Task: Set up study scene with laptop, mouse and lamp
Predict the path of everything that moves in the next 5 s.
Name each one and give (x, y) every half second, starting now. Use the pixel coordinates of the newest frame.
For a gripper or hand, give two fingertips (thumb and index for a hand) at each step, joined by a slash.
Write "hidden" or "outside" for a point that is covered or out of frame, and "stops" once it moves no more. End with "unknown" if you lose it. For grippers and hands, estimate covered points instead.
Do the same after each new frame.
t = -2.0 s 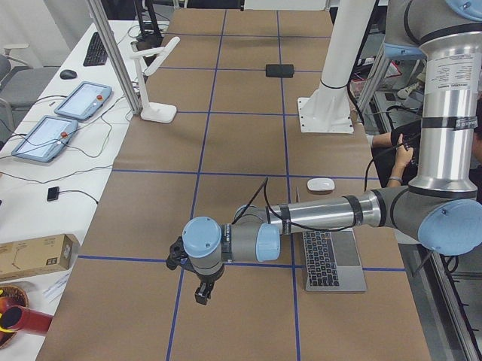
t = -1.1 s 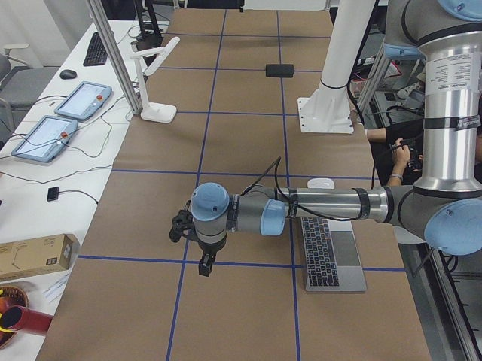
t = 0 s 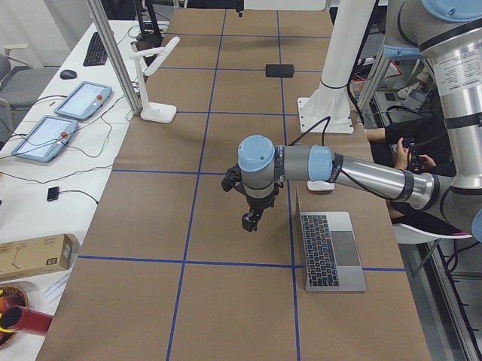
human hand on the left: (407, 150)/(401, 139) (407, 153)/(402, 146) (407, 156)/(403, 153) (405, 156)/(400, 154) stops
human hand on the right: (422, 162)/(419, 156) (422, 161)/(419, 156) (422, 161)/(419, 156) (423, 159)/(420, 155) (424, 158)/(420, 154) (422, 160)/(415, 158) (419, 159)/(415, 152) (417, 158)/(415, 146) (418, 157)/(417, 148) (420, 157)/(418, 150) (422, 157)/(419, 152)
robot's left gripper: (254, 228)/(269, 207) (261, 218)/(280, 200) (273, 201)/(291, 183) (272, 202)/(295, 188) (277, 209)/(298, 195) (281, 212)/(300, 199) (285, 214)/(301, 204) (287, 213)/(302, 206) (290, 212)/(304, 207) (293, 210)/(300, 208) (294, 206)/(297, 205)

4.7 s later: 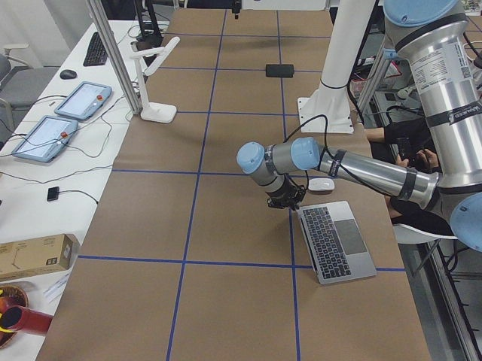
grey laptop: (329, 241) (326, 237) (323, 233) (307, 229) (280, 218) (250, 205) (238, 177) (234, 162) (230, 150) (226, 139) (220, 134)
robot's left gripper: (295, 209)/(298, 208) (294, 205)/(296, 204) (290, 201)/(292, 201) (275, 197)/(276, 196) (255, 188)/(257, 188) (226, 167)/(227, 167) (213, 135)/(215, 135) (219, 109)/(220, 109) (219, 93)/(221, 93) (210, 87)/(212, 87) (204, 82)/(205, 82)

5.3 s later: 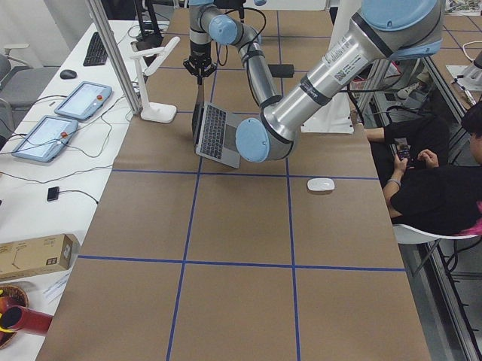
robot's left gripper: (200, 85)/(201, 85) (202, 88)/(203, 88) (203, 94)/(205, 94) (203, 95)/(204, 96) (206, 95)/(207, 95) (204, 95)/(209, 96) (205, 87)/(216, 88) (217, 112)/(237, 107) (225, 163)/(238, 147) (237, 204)/(246, 184) (238, 208)/(248, 188)
robot's right gripper: (244, 23)/(243, 18) (244, 23)/(242, 18) (243, 23)/(242, 18) (243, 23)/(241, 18) (243, 23)/(241, 18) (243, 23)/(241, 17) (241, 23)/(240, 17) (240, 21)/(239, 18) (261, 33)/(258, 30) (277, 46)/(273, 41) (276, 56)/(273, 50)

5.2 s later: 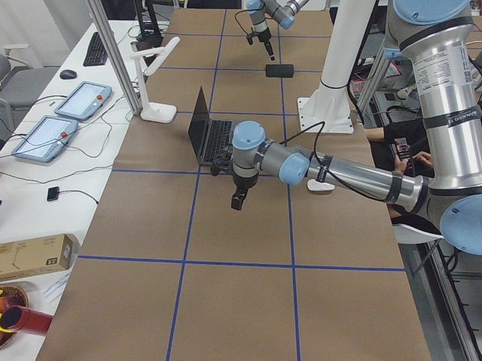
black mouse pad: (279, 71) (279, 71) (279, 71) (279, 71) (279, 71) (278, 70) (273, 68) (268, 66) (257, 65) (241, 64) (225, 63)
human hand on the left: (407, 160)/(397, 156) (406, 160)/(397, 156) (408, 158)/(400, 154) (413, 154)/(409, 150) (416, 149)/(412, 144) (417, 146)/(413, 141) (414, 154)/(409, 149) (410, 162)/(405, 156) (408, 165)/(403, 160) stops
human hand on the right: (419, 159)/(413, 156) (421, 159)/(416, 156) (424, 158)/(421, 153) (426, 155)/(428, 147) (426, 153)/(426, 142) (426, 152)/(424, 139) (427, 155)/(425, 143) (428, 157)/(427, 148) (429, 158)/(428, 151) stops
robot's left gripper: (238, 208)/(248, 188) (240, 210)/(250, 190) (242, 212)/(253, 193) (243, 214)/(254, 194) (243, 214)/(254, 194) (244, 215)/(255, 195) (245, 215)/(256, 195) (245, 216)/(256, 196) (243, 219)/(254, 199) (244, 223)/(254, 203) (247, 227)/(256, 206)
robot's right gripper: (274, 60)/(272, 55) (277, 65)/(275, 59) (279, 66)/(277, 62) (280, 67)/(278, 63) (281, 68)/(279, 63) (281, 68)/(280, 65) (280, 67)/(280, 66) (275, 63)/(275, 63) (261, 54)/(261, 53) (243, 49)/(243, 48) (228, 55)/(228, 54)

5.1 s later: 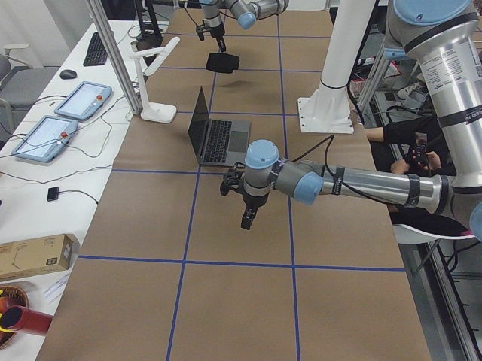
black mouse pad: (222, 62) (224, 62) (226, 64) (229, 80) (230, 88) stops
robot's left gripper: (247, 227)/(256, 206) (246, 226)/(255, 205) (246, 226)/(255, 205) (247, 226)/(255, 205) (249, 221)/(253, 199) (257, 212)/(258, 191) (275, 196)/(273, 176) (293, 188)/(290, 170) (308, 188)/(305, 171) (311, 186)/(309, 170) (317, 188)/(315, 172)
robot's right gripper: (226, 56)/(226, 56) (224, 61)/(224, 60) (229, 55)/(229, 54) (230, 55)/(229, 51) (229, 56)/(225, 47) (228, 56)/(224, 48) (230, 54)/(226, 46) (233, 51)/(229, 43) stops

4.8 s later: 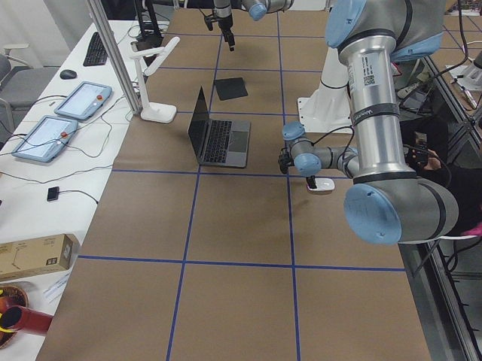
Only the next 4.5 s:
white computer mouse: (321, 185) (321, 185) (321, 185) (321, 185) (321, 185) (321, 184) (321, 184) (320, 182) (319, 179) (317, 176)
robot's left gripper: (314, 188)/(312, 172) (319, 188)/(317, 172) (321, 188)/(319, 172) (323, 189)/(321, 173) (323, 189)/(321, 174) (323, 191)/(322, 177) (323, 190)/(322, 176) (323, 189)/(322, 176) (324, 187)/(323, 176) (322, 183)/(321, 172)

